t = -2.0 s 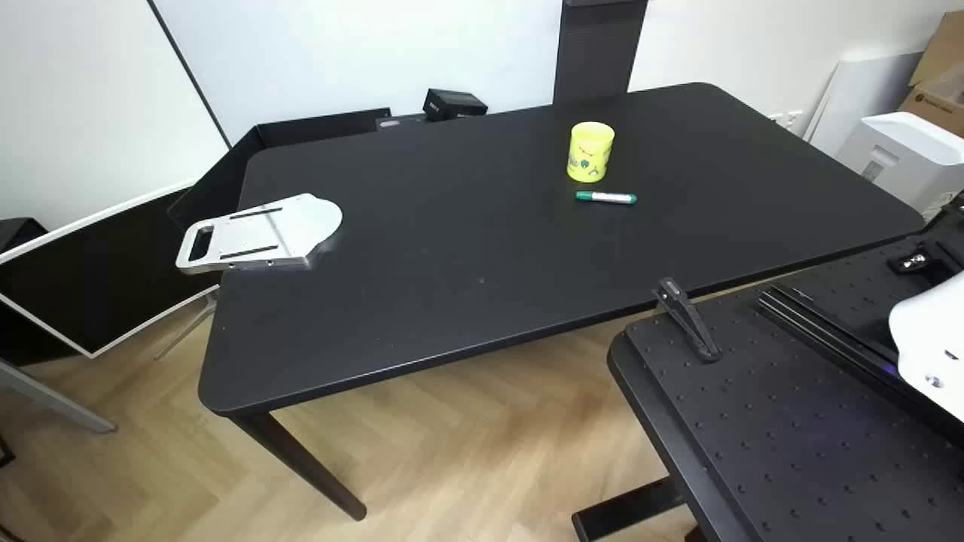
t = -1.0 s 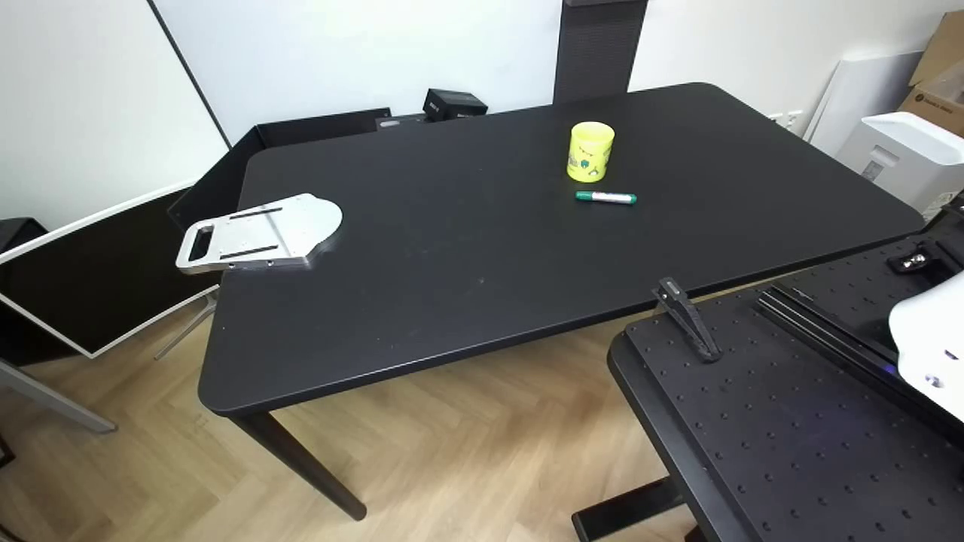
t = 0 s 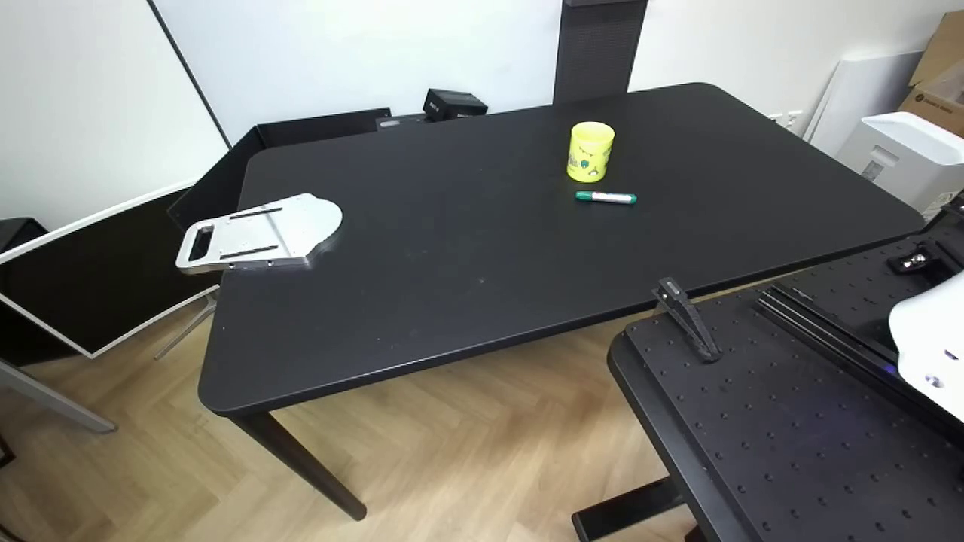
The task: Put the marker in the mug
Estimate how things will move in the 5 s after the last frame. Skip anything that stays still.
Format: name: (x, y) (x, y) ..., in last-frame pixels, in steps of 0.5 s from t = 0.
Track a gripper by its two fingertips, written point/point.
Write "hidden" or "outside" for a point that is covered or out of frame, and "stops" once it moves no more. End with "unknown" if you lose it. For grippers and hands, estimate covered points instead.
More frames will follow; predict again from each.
gripper: outside outside outside outside outside outside outside outside outside outside/(676, 2) (657, 1)/(668, 19)

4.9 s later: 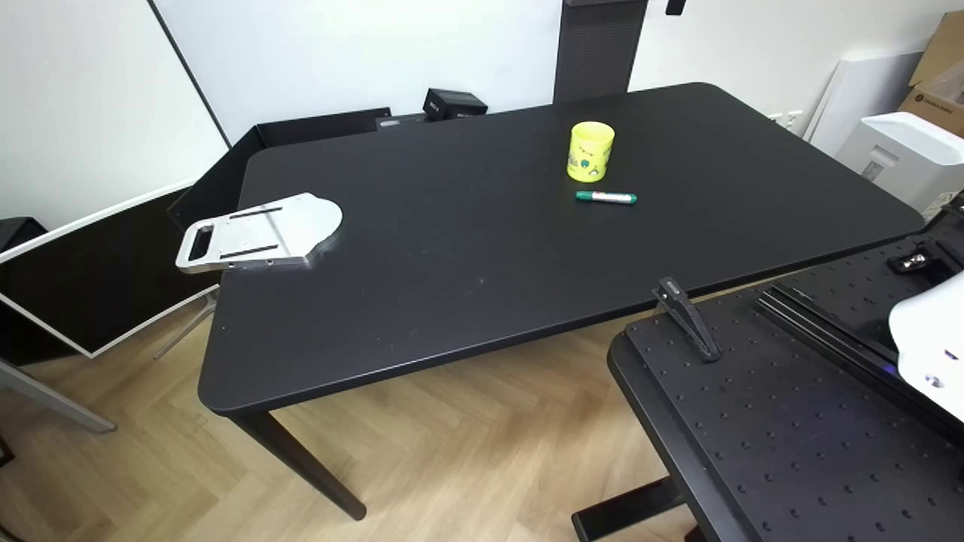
gripper: outside/(671, 14) (645, 18)/(655, 39) (629, 43)/(638, 65) (623, 71)/(631, 93) (610, 81)/(617, 103) (610, 82)/(617, 104) (613, 107)/(621, 128) (610, 129)/(618, 151) (613, 152)/(620, 174) (617, 168)/(624, 190) (619, 179)/(626, 200)

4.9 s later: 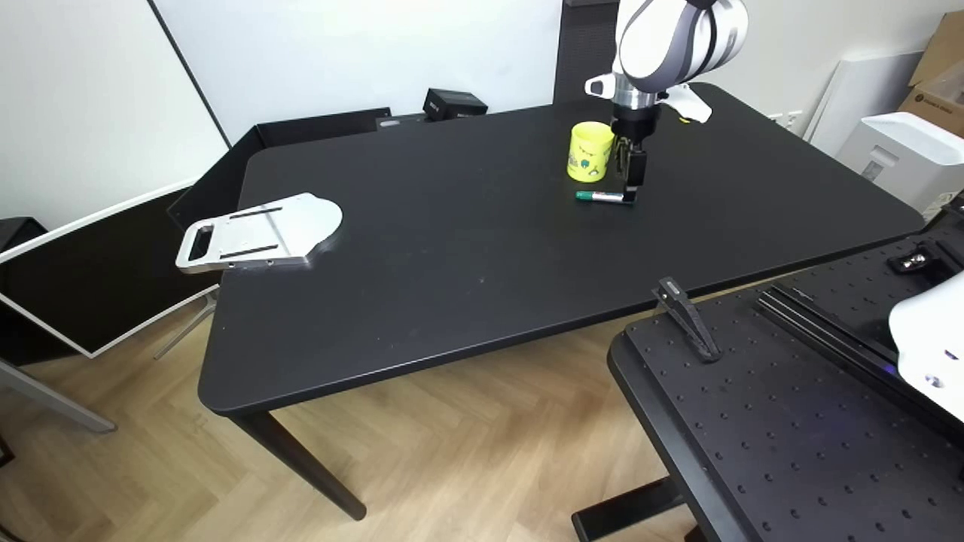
green and white marker: (605, 197) (605, 197) (605, 197) (606, 197) (609, 194) (609, 186) (603, 170) (597, 145) (590, 114) (578, 89) (570, 87)
gripper: (619, 178)/(626, 199) (617, 182)/(624, 203) (605, 183)/(611, 205) (600, 188)/(604, 206) (605, 192)/(605, 198) (608, 189)/(609, 194) (602, 172)/(602, 176) (593, 146)/(594, 150) (590, 115)/(590, 119) (579, 86)/(577, 91) (570, 85)/(567, 89)

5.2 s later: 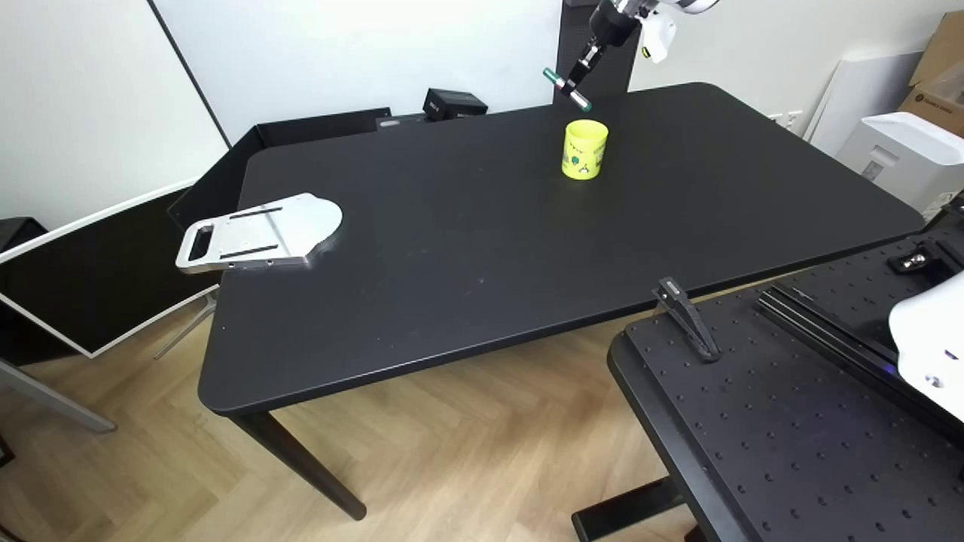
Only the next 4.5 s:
green and white marker: (568, 89) (566, 88) (564, 88) (562, 86) (559, 86) (562, 94) (564, 102) (570, 112) (578, 117) (583, 134)
gripper: (568, 89)/(565, 93) (568, 90)/(565, 94) (567, 90)/(565, 94) (562, 84)/(559, 88) (561, 87)/(558, 91) (563, 94)/(560, 98) (564, 103)/(561, 106) (571, 112)/(568, 116) (582, 117)/(578, 122) (585, 104)/(575, 118)

